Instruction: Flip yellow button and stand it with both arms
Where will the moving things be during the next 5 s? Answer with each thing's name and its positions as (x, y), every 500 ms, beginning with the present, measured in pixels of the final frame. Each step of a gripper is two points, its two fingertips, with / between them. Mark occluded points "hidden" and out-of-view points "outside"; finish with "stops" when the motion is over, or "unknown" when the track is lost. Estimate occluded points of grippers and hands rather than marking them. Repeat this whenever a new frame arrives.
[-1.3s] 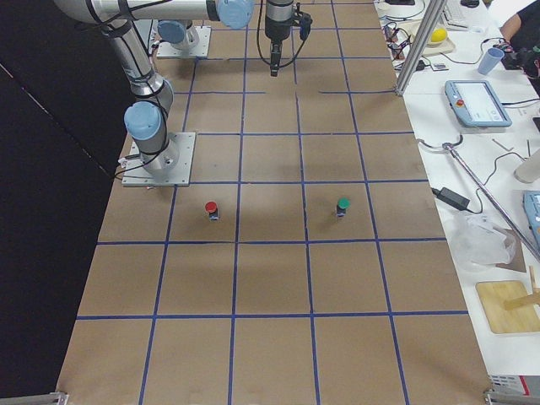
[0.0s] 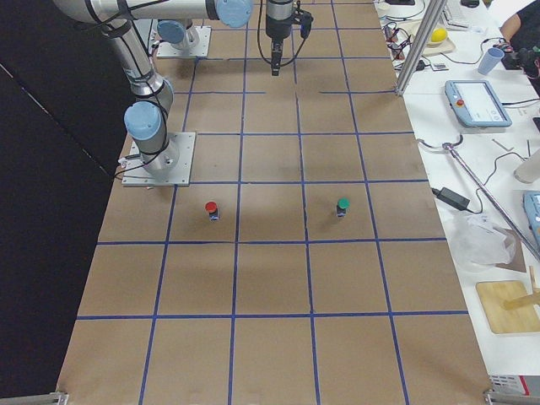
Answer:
robot's left gripper: outside outside outside outside outside outside outside outside/(277, 2) (277, 5)/(276, 12) stops

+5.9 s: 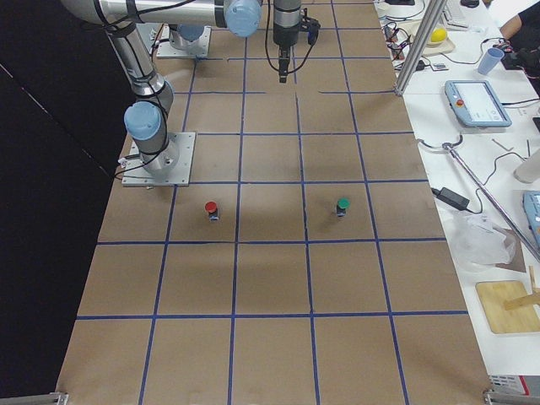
robot's left gripper: (282, 6)/(282, 10) (289, 18)/(288, 22) (295, 46)/(294, 50) (292, 67)/(292, 72) (292, 69)/(292, 74) (297, 53)/(298, 55) (294, 45)/(296, 41) (288, 31)/(290, 22) (286, 18)/(288, 7) stops
robot's right gripper: (284, 66)/(283, 83) (296, 65)/(289, 82) (299, 57)/(284, 73) (299, 58)/(280, 72) (301, 60)/(281, 74) (304, 60)/(284, 74) (311, 54)/(289, 68) (315, 47)/(291, 56) (309, 36)/(285, 44) (304, 23)/(280, 31) (304, 15)/(280, 24)

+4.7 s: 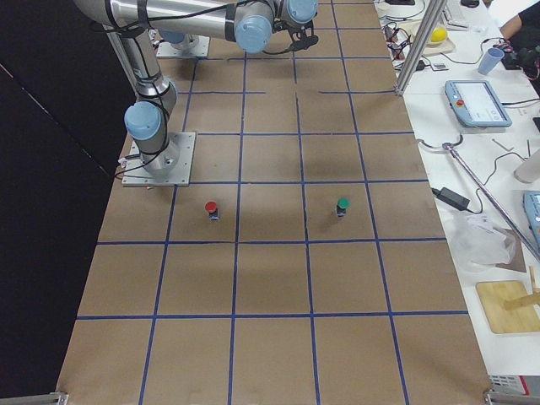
yellow push button: hidden hidden hidden hidden hidden hidden hidden hidden (292, 99) (291, 119) (290, 152)
robot's left gripper: (286, 17)/(287, 7) (286, 17)/(287, 6) (286, 16)/(287, 5) (286, 16)/(287, 5) (285, 16)/(287, 5) (285, 18)/(288, 3) (287, 18)/outside (307, 11)/outside (320, 11)/outside (312, 5)/outside outside
robot's right gripper: (304, 19)/(280, 28) (304, 14)/(280, 23) (300, 15)/(281, 22) (295, 17)/(281, 22) (293, 17)/(283, 21) (294, 18)/(283, 21) (295, 24)/(285, 28) (299, 54)/(289, 59) (297, 93)/(288, 99) (296, 133)/(286, 136) (295, 163)/(285, 165)

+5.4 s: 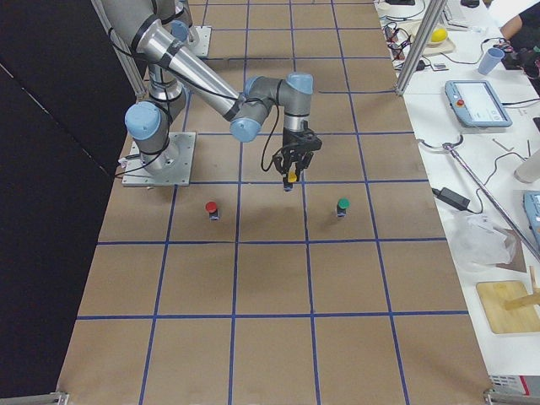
yellow push button: (289, 181) (289, 190) (288, 199) (286, 203) (283, 204) stops
robot's right gripper: (295, 182)/(285, 184) (295, 197)/(284, 198) (291, 204)/(281, 205) (289, 206)/(278, 207) (294, 204)/(273, 206) (300, 199)/(277, 204) (305, 190)/(283, 197) (303, 157)/(285, 168) (297, 123)/(283, 138) (291, 97)/(283, 113) (281, 76)/(277, 92)

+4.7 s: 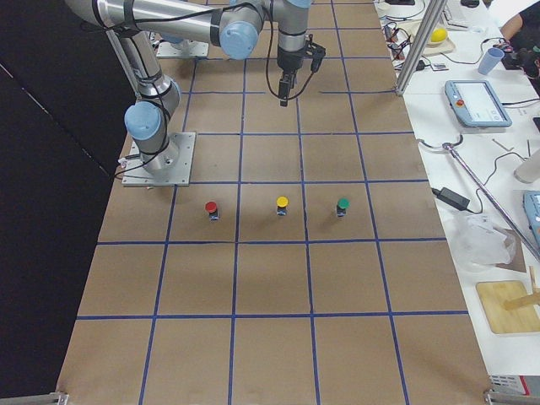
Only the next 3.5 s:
robot's right gripper: (289, 85)/(283, 101) (271, 69)/(268, 86) (258, 65)/(254, 81) (253, 67)/(250, 84) (262, 67)/(260, 84) (277, 61)/(276, 77) stops

